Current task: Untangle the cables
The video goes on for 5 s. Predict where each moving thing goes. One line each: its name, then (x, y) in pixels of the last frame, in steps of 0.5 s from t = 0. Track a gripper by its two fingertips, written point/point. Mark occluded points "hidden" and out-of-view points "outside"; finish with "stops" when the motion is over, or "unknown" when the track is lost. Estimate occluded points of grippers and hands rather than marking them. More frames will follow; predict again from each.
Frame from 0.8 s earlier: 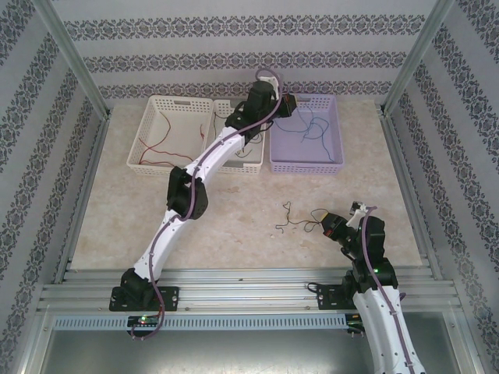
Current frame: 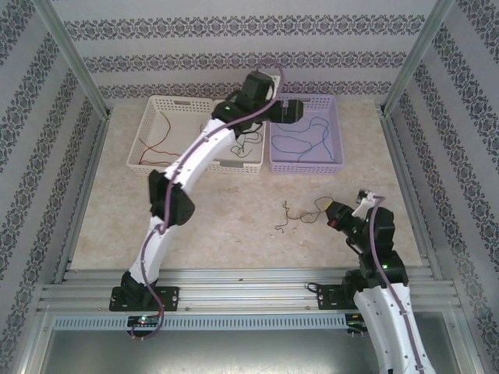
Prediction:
thin black cable: (303, 213) (279, 180) (254, 147) (230, 114) (232, 129) (234, 145) stops
robot's left gripper: (272, 107)/(297, 109) (202, 131)/(233, 137) (150, 166)/(184, 168) (150, 168)/(183, 170) (148, 168)/(182, 170) stops
robot's right gripper: (328, 203)/(328, 203) (298, 143)/(298, 143) (260, 74)/(260, 74) (238, 70)/(238, 70) (240, 103)/(245, 104) (236, 105)/(251, 103) (272, 98)/(306, 90) (313, 123)/(345, 124) (324, 139)/(355, 140) (330, 159)/(360, 160) (323, 164)/(350, 164)

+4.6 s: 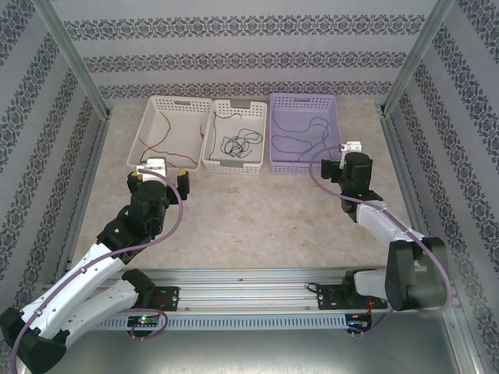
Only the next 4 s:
robot's left gripper: (145, 171)/(179, 171) (147, 171)/(181, 172) (148, 172)/(181, 173) (145, 184)/(177, 183) (145, 189)/(173, 190) (136, 181)/(164, 176) (136, 177)/(164, 173) (142, 175)/(169, 173) (142, 174)/(169, 172)
robot's right gripper: (329, 160)/(358, 160) (322, 168)/(349, 167) stops

